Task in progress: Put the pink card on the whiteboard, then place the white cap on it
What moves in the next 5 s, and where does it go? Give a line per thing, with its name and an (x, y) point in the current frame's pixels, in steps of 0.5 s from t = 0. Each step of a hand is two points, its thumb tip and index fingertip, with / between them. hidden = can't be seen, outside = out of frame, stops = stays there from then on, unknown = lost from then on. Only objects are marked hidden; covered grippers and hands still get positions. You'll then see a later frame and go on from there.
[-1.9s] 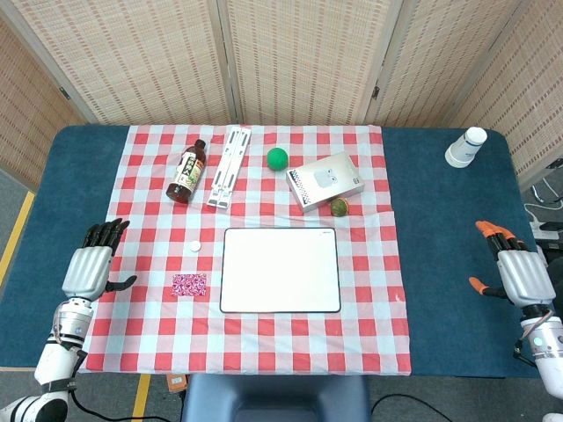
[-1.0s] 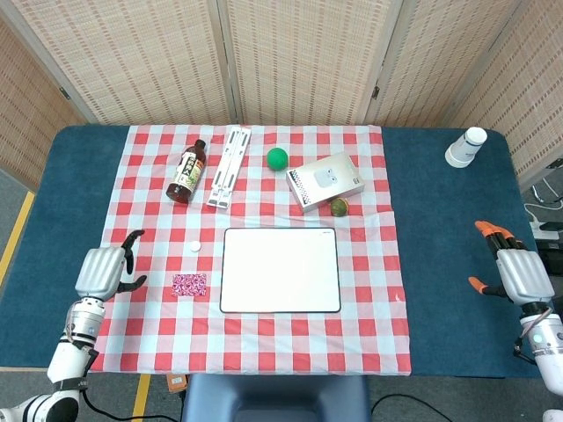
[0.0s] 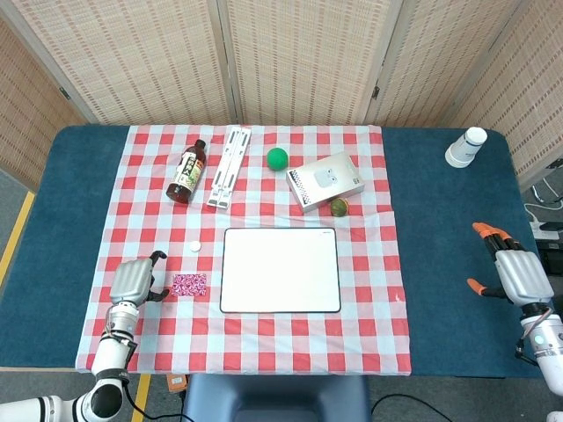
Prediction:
pink patterned card: (189, 285) (189, 285) (189, 285) (189, 285) (189, 285) (189, 285) (189, 285) (188, 287) (194, 278) (228, 268) (255, 267)
left robot hand: (168, 290)/(165, 257) (182, 300)/(182, 268) (188, 303)/(189, 271) (191, 302)/(193, 271) (191, 301)/(192, 271) (188, 299)/(189, 270) (187, 299)/(187, 273) (186, 299)/(186, 275) (190, 290)/(190, 266) (224, 279)/(225, 256) (251, 279)/(253, 255)
right robot hand: (469, 280)/(473, 225) (471, 280)/(477, 224) (472, 279)/(478, 223) (472, 279)/(479, 223) (473, 278)/(479, 222) (473, 278)/(480, 222) (473, 278)/(480, 222) (473, 277)/(480, 222) (472, 277)/(479, 221) (482, 274)/(493, 217) (504, 266)/(526, 208)

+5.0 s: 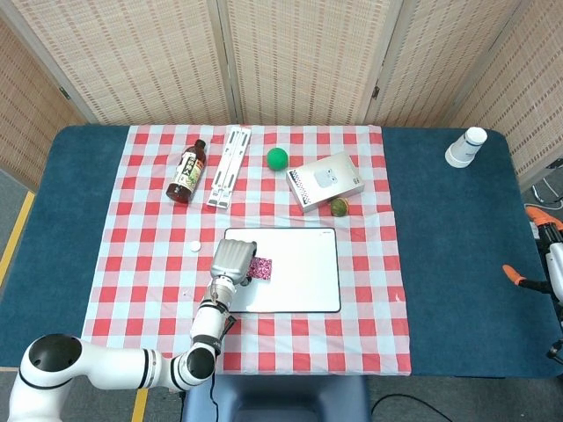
pink patterned card: (255, 267) (263, 263) (268, 265) stops
left robot hand: (251, 279)/(253, 255) (259, 273)/(261, 251) (265, 276)/(267, 250) (242, 261)/(244, 222) (189, 243)/(188, 218) (169, 255)/(167, 236) (184, 251)/(180, 232) (189, 255)/(188, 236) (193, 256)/(193, 236) stops
right robot hand: (504, 266)/(526, 208) (497, 269)/(516, 211) (486, 271)/(501, 214) (484, 272)/(496, 215) (473, 277)/(481, 220) stops

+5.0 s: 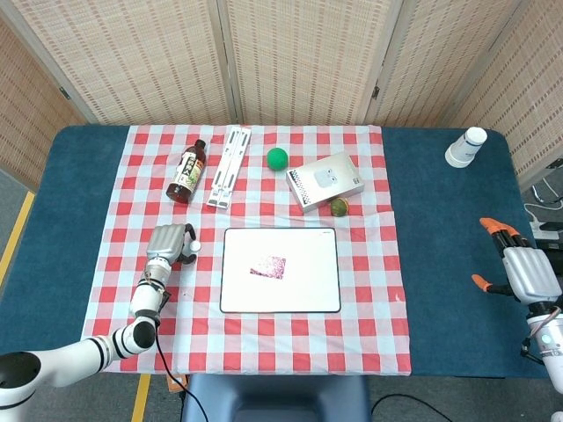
small white cap: (195, 246) (195, 246) (205, 248) (225, 253) (252, 260) (264, 263) (271, 264) stops
left robot hand: (194, 256)/(194, 239) (194, 252)/(194, 240) (203, 254)/(202, 242) (223, 260)/(223, 247) (249, 267)/(250, 253) (261, 270)/(261, 257) (267, 271)/(269, 257) (268, 272)/(270, 258) (267, 272)/(268, 254) (221, 243)/(220, 226) (157, 246)/(148, 202)

